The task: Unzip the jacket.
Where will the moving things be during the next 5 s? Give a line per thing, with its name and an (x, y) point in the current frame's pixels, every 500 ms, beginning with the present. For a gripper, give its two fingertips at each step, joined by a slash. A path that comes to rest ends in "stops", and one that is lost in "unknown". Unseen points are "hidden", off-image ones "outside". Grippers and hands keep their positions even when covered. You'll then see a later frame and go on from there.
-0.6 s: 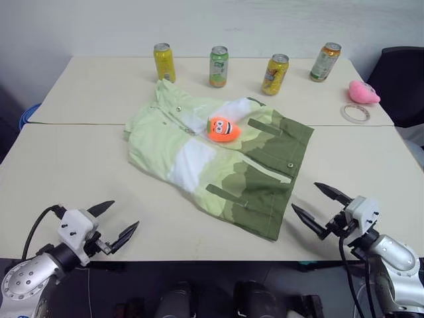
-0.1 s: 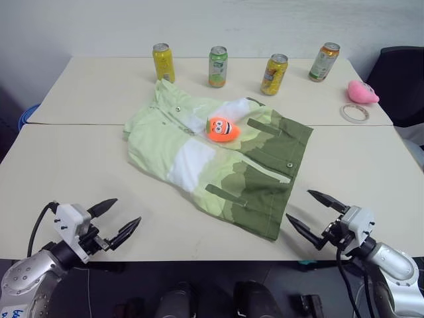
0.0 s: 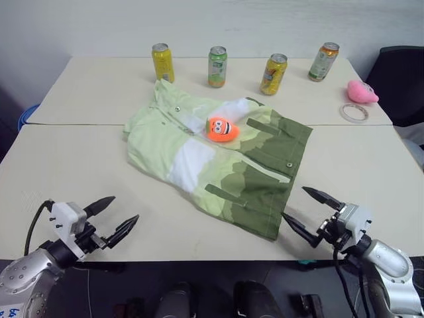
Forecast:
green and white jacket: (219, 156) (219, 156) (219, 156) (217, 160) (207, 182) (202, 204) (200, 204) (197, 205) (201, 202) (203, 201) (206, 200)
orange carrot plush toy: (223, 129) (223, 129) (223, 129) (221, 133) (211, 154) (203, 175) (200, 173) (197, 170) (226, 168) (315, 168) (387, 165)
left gripper: (115, 197)/(139, 215) (126, 176)/(142, 188) (138, 156)/(145, 162) (142, 154)/(145, 156) (135, 202)/(137, 204) (121, 242)/(126, 247) (85, 221)/(102, 240) (144, 168)/(155, 200) (151, 175)/(162, 200) (148, 177)/(161, 199) (147, 178)/(160, 201)
right gripper: (302, 187)/(281, 213) (295, 176)/(273, 202) (289, 164)/(265, 191) (287, 158)/(262, 186) (292, 167)/(273, 196) (278, 173)/(266, 204) (230, 172)/(225, 205) (197, 159)/(193, 181) (229, 163)/(226, 169) (319, 165)/(316, 171) (390, 166)/(388, 172)

